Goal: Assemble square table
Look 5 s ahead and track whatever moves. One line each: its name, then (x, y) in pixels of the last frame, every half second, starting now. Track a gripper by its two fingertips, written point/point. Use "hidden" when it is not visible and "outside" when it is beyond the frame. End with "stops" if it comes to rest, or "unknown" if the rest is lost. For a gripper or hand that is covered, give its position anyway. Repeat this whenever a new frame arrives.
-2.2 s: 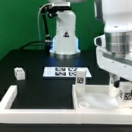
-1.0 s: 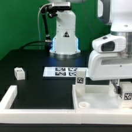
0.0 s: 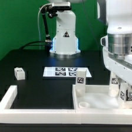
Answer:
gripper: (124, 91)/(130, 95) (127, 91)/(129, 95) (121, 90)/outside (119, 91)/outside (124, 91)/outside (124, 91)/outside (128, 91)/(131, 95) (129, 91)/(129, 95) (128, 89)/(129, 99) (107, 77)/(108, 84) (106, 77)/(108, 84)

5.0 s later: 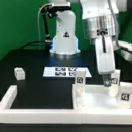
gripper: (106, 77)/(108, 84) (75, 63)/(84, 65) (71, 65)/(87, 66) (37, 71)/(54, 71) (35, 72)/(54, 70) (25, 73)/(44, 70) (18, 72)/(36, 69) (18, 73)/(35, 69) (12, 74)/(29, 70) (11, 76)/(28, 72) (14, 77)/(27, 74)

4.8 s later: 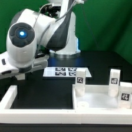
white table leg: (20, 73) (22, 71) (24, 69) (25, 66) (32, 57) (48, 52) (61, 60) (74, 63) (74, 68) (90, 73) (82, 76)
gripper: (12, 77)/(28, 73) (17, 76)/(24, 74) (17, 76)/(24, 74) (21, 62)/(29, 61) (26, 62)/(34, 60) (35, 54)/(45, 53) (55, 59)/(65, 58) (68, 59)/(80, 59) (70, 61)/(81, 62) (85, 68)/(96, 68) (77, 72)/(88, 72)

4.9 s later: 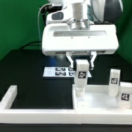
white table leg: (82, 74) (83, 84) (84, 87) (85, 91) (86, 91) (86, 91) (86, 91) (87, 91) (87, 91) (86, 91) (84, 91)
gripper: (76, 70)/(87, 69) (77, 80)/(88, 79) (80, 84)/(91, 83) (80, 88)/(91, 87) (80, 88)/(91, 87) (74, 90)/(97, 88) (74, 90)/(98, 89) (82, 88)/(106, 83) (79, 88)/(103, 83) (70, 92)/(94, 89) (74, 92)/(89, 90)

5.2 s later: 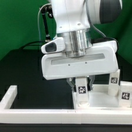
white table leg: (82, 91) (82, 92) (84, 92) (85, 92) (85, 92) (85, 93) (84, 93) (84, 93) (85, 93) stops
gripper: (78, 92)/(87, 91) (80, 92)/(87, 93) (84, 92)/(86, 94) (79, 90)/(94, 93) (73, 92)/(97, 91) (78, 93)/(92, 91) (78, 92)/(88, 92) (81, 91)/(86, 93) (82, 90)/(84, 93) (80, 88)/(100, 91) (75, 92)/(99, 90)

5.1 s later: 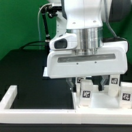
gripper: (75, 92)/(100, 91) (80, 92)/(91, 92) (84, 91)/(89, 94) (85, 91)/(86, 95) (83, 89)/(98, 94) (77, 91)/(102, 91) (79, 91)/(92, 92) (83, 90)/(89, 93) (86, 90)/(90, 94) (78, 91)/(98, 93) (72, 92)/(95, 89)

